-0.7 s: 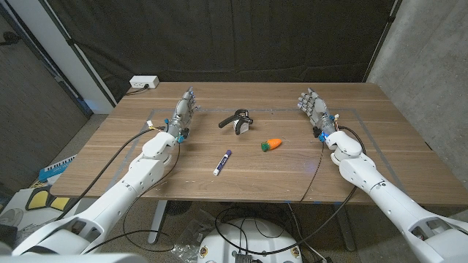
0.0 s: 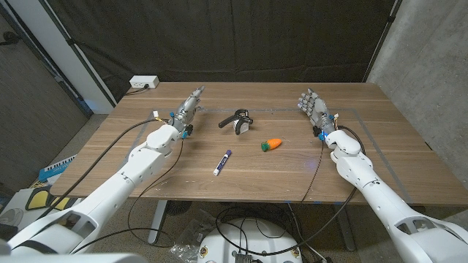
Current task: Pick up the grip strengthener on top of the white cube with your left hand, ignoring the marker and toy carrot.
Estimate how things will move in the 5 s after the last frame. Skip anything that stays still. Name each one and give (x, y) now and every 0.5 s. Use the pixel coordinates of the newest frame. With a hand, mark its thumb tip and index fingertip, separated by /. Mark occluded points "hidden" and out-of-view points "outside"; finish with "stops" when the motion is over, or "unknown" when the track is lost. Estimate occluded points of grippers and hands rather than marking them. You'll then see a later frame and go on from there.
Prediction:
left robot hand: (200, 108)/(203, 87) (215, 101)/(210, 86) (230, 94)/(217, 84) (239, 98)/(223, 87) (244, 105)/(227, 92) (247, 112)/(232, 96) (249, 121)/(232, 104) (246, 127)/(231, 110) (242, 131)/(231, 115) (240, 134)/(230, 118) (239, 136)/(232, 120)
right robot hand: (309, 89)/(302, 95) (311, 90)/(303, 96) (312, 92)/(304, 96) (314, 93)/(305, 98) (317, 95)/(308, 99) (321, 96)/(312, 101) (322, 97)/(313, 102) (325, 96)/(315, 100) (327, 96)/(316, 99) stops

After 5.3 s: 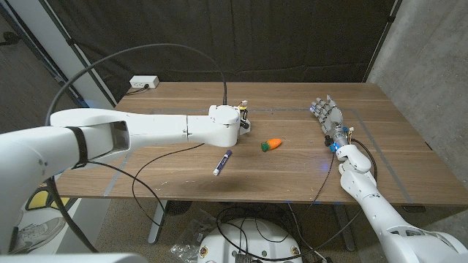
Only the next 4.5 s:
black grip strengthener: (237, 120) (238, 120) (239, 120) (240, 120) (243, 119) (242, 106) (239, 94) (236, 88) stops
left robot hand: (238, 137)/(235, 120) (238, 136)/(242, 114) (238, 133)/(247, 109) (242, 132)/(248, 112) (249, 128)/(250, 113) (247, 113)/(245, 97) (245, 101)/(238, 86) (243, 94)/(232, 81) (243, 90)/(230, 79) (243, 87)/(230, 78)

